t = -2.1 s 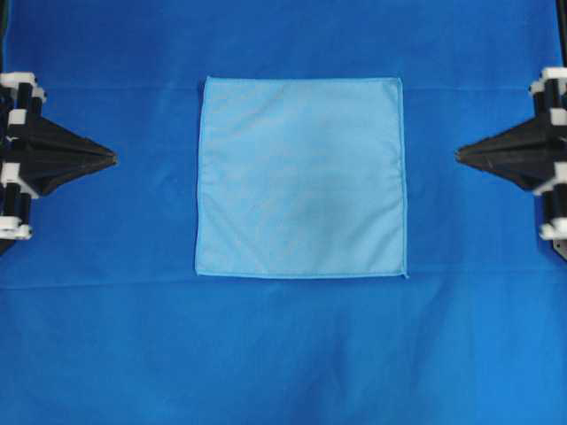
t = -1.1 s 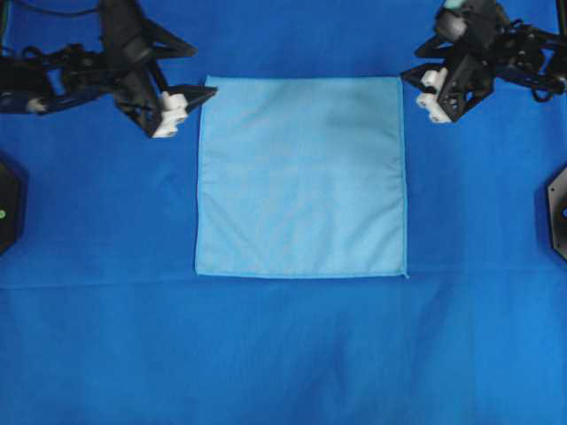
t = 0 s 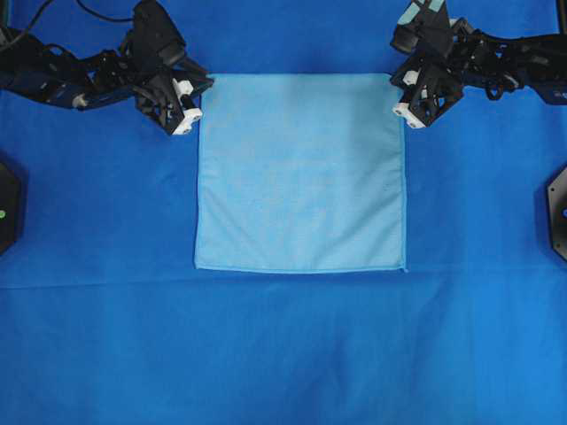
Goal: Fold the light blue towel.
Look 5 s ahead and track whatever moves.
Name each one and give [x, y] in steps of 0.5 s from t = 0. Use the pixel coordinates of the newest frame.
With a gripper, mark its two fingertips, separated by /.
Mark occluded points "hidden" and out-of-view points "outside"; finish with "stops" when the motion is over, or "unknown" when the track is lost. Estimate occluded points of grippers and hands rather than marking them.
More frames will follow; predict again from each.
light blue towel: [300, 174] [300, 172] [302, 170] [301, 204] [301, 216] [303, 218] [303, 219] [303, 219] [303, 219] [303, 217] [304, 185]
robot's left gripper: [201, 76]/[208, 88] [200, 77]/[204, 84] [205, 89]/[208, 98] [205, 198]/[204, 208] [204, 245]/[202, 255] [209, 230]/[204, 269] [211, 198]/[208, 243] [211, 155]/[214, 196] [209, 158]/[212, 196] [202, 177]/[203, 184] [197, 166]/[198, 174]
robot's right gripper: [389, 83]/[397, 70] [390, 74]/[398, 61] [389, 81]/[398, 67] [390, 185]/[395, 169] [397, 243]/[400, 227] [396, 253]/[403, 221] [392, 239]/[401, 189] [390, 183]/[409, 140] [387, 182]/[406, 141] [392, 175]/[398, 161] [399, 154]/[406, 139]

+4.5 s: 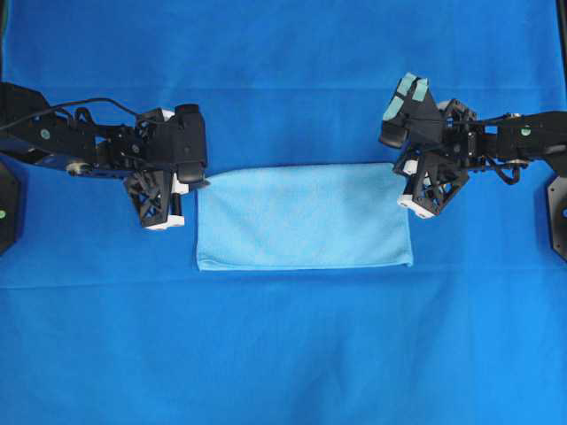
light blue towel: [303, 217] [304, 185] [312, 165] [331, 160] [356, 163] [382, 167] [408, 172] [389, 176] [359, 181] [330, 185] [315, 189]
robot's left gripper: [202, 177]/[203, 184] [197, 166]/[198, 174] [191, 155]/[191, 164] [235, 209]/[234, 219] [309, 263]/[307, 273] [343, 269]/[341, 279] [421, 286]/[419, 295] [364, 282]/[363, 291] [297, 283]/[296, 292] [301, 271]/[298, 297] [278, 247]/[271, 308]
robot's right gripper: [391, 175]/[398, 161] [399, 154]/[406, 139] [417, 140]/[424, 123] [407, 90]/[416, 75] [347, 40]/[357, 25] [327, 31]/[338, 16] [406, 44]/[417, 29] [362, 66]/[371, 51] [301, 74]/[309, 59] [293, 83]/[310, 47] [304, 82]/[328, 35]

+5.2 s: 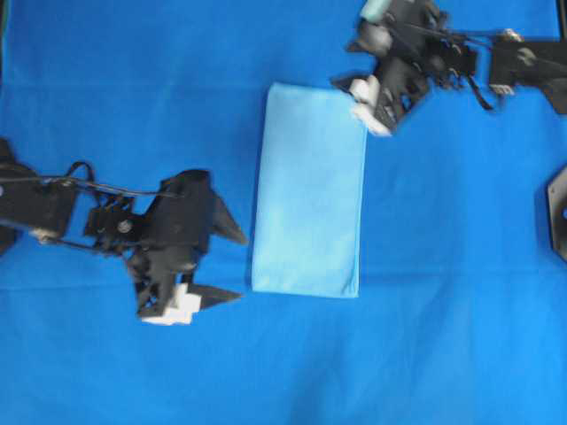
light blue towel: [311, 191] [311, 191] [311, 191] [311, 191] [311, 191] [311, 189] [311, 178] [311, 167] [308, 179] [308, 206] [307, 211]
robot's left gripper: [250, 237]/[241, 301] [190, 160]/[183, 229] [168, 130]/[168, 196] [231, 90]/[242, 150] [270, 63]/[289, 111] [275, 83]/[285, 108] [279, 93]/[282, 102] [278, 68]/[280, 77] [273, 93]/[275, 104] [271, 170]/[271, 181] [266, 230]/[265, 240]
robot's right gripper: [322, 91]/[346, 40] [386, 154]/[400, 97] [402, 170]/[412, 115] [379, 121]/[400, 72] [349, 106]/[372, 64] [345, 108]/[362, 78] [350, 100]/[357, 86] [358, 72]/[367, 58] [356, 99]/[364, 83] [360, 170]/[366, 153] [357, 216]/[362, 200]

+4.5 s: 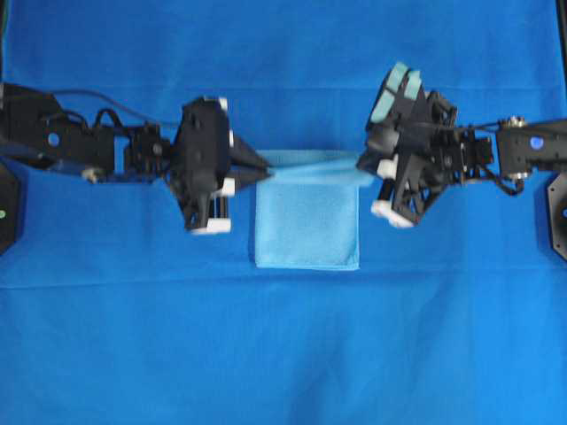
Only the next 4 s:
robot's left gripper: [271, 173]/[271, 184] [266, 231]/[265, 241] [268, 224]/[265, 254] [267, 214]/[262, 262] [235, 194]/[228, 248] [157, 164]/[150, 221] [92, 146]/[90, 200] stops
robot's right gripper: [360, 173]/[366, 156] [357, 217]/[362, 201] [352, 227]/[359, 204] [340, 253]/[352, 204] [373, 246]/[381, 189] [453, 214]/[456, 150] [488, 189]/[495, 132] stops

